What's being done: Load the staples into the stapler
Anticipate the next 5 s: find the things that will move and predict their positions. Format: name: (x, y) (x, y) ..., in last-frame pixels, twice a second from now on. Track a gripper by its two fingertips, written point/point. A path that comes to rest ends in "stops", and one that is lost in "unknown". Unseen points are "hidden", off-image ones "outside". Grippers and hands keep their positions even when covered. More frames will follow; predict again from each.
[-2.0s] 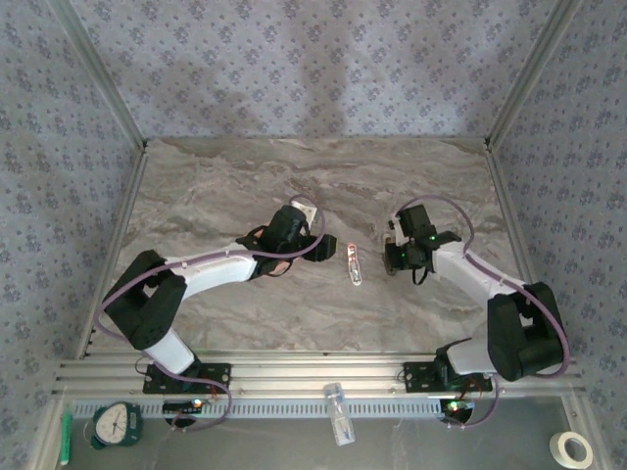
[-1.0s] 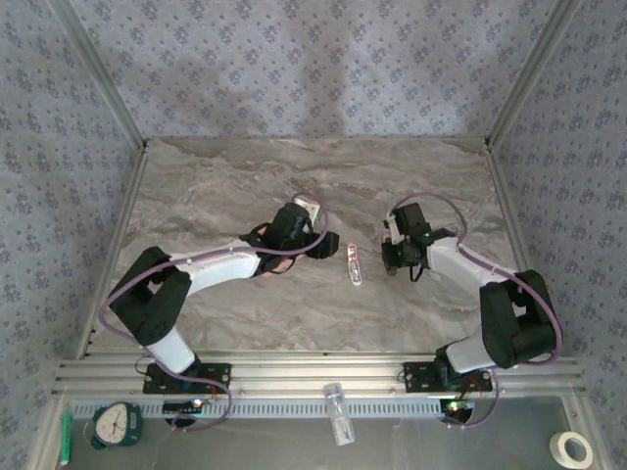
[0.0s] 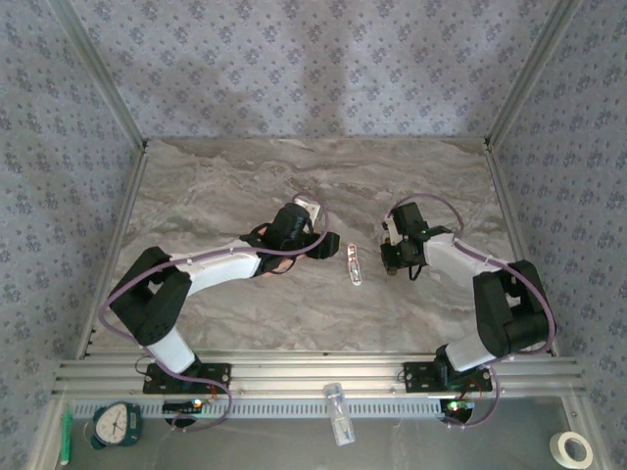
robot's left gripper: (315, 235)/(336, 240) (315, 235)/(336, 240) (316, 236)/(336, 240) (316, 236)/(336, 240) (316, 236)/(336, 240) (318, 232)/(339, 237) (318, 232)/(339, 237) (319, 232)/(340, 237) (339, 224)/(359, 231) (376, 224)/(394, 231) (388, 234)/(403, 240)
robot's right gripper: (388, 259)/(392, 258) (387, 259)/(392, 258) (385, 260)/(393, 258) (392, 247)/(404, 248) (391, 255)/(403, 260) (389, 259)/(401, 264) (389, 256)/(400, 261) (391, 260)/(400, 264) (397, 261)/(407, 268) (397, 273)/(405, 280) (397, 274)/(404, 280)

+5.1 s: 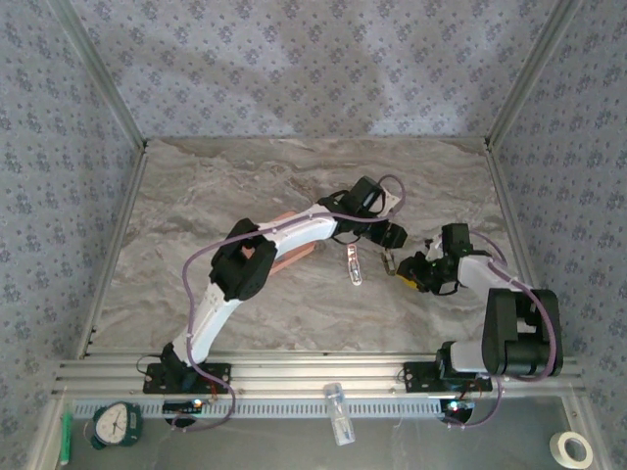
robot's left gripper: (390, 236)/(404, 242) (396, 245)/(408, 251) (389, 248)/(403, 255) (364, 234)/(381, 240) (363, 234)/(380, 240) (353, 233)/(371, 238) (361, 242)/(373, 246) (367, 248)/(377, 252) (358, 269)/(368, 273) (339, 259)/(354, 263) (331, 255)/(345, 258)
robot's right gripper: (397, 274)/(404, 280) (398, 275)/(405, 281) (403, 266)/(412, 274) (392, 257)/(401, 263) (394, 264)/(398, 267) (392, 256)/(403, 262) (391, 260)/(401, 266) (387, 260)/(398, 266) (380, 261)/(391, 266) (366, 267)/(376, 272) (359, 271)/(370, 275)

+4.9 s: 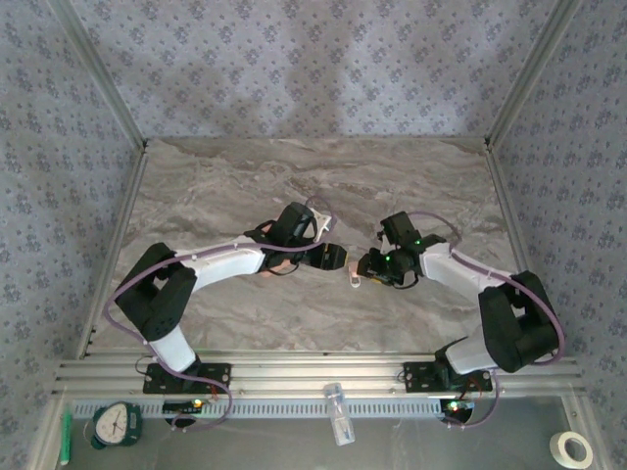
pink stapler: (355, 274) (355, 274) (355, 274) (355, 274) (351, 263) (348, 249) stops
beige stapler: hidden hidden hidden (390, 263) (390, 263) (390, 263) (390, 263) (391, 263) (392, 263) (382, 253) (370, 240)
robot's left gripper: (331, 255)/(345, 259) (329, 252)/(344, 255) (329, 251)/(343, 254) (326, 249)/(342, 251) (298, 244)/(316, 243) (294, 241)/(312, 240) (287, 237)/(306, 235) (290, 236)/(308, 234) (290, 235)/(308, 233) (290, 234)/(308, 232) (268, 228)/(288, 223)
robot's right gripper: (360, 273)/(370, 277) (357, 260)/(368, 264) (357, 275)/(363, 278) (354, 261)/(368, 264) (351, 276)/(361, 276) (347, 251)/(353, 251) (343, 247)/(356, 247) (385, 250)/(403, 251) (389, 267)/(403, 267) (379, 244)/(386, 244) (365, 244)/(378, 243)

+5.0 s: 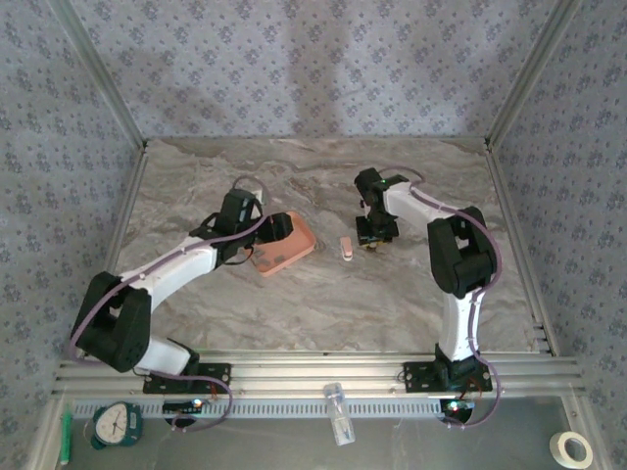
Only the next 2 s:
robot's left gripper: (269, 228)/(289, 224) (203, 215)/(232, 208) (174, 235)/(209, 228) (179, 238)/(213, 235) (171, 229)/(205, 223)
robot's right gripper: (366, 244)/(377, 243) (396, 214)/(428, 216) (427, 232)/(461, 238) (418, 227)/(451, 230) (419, 223)/(452, 226)

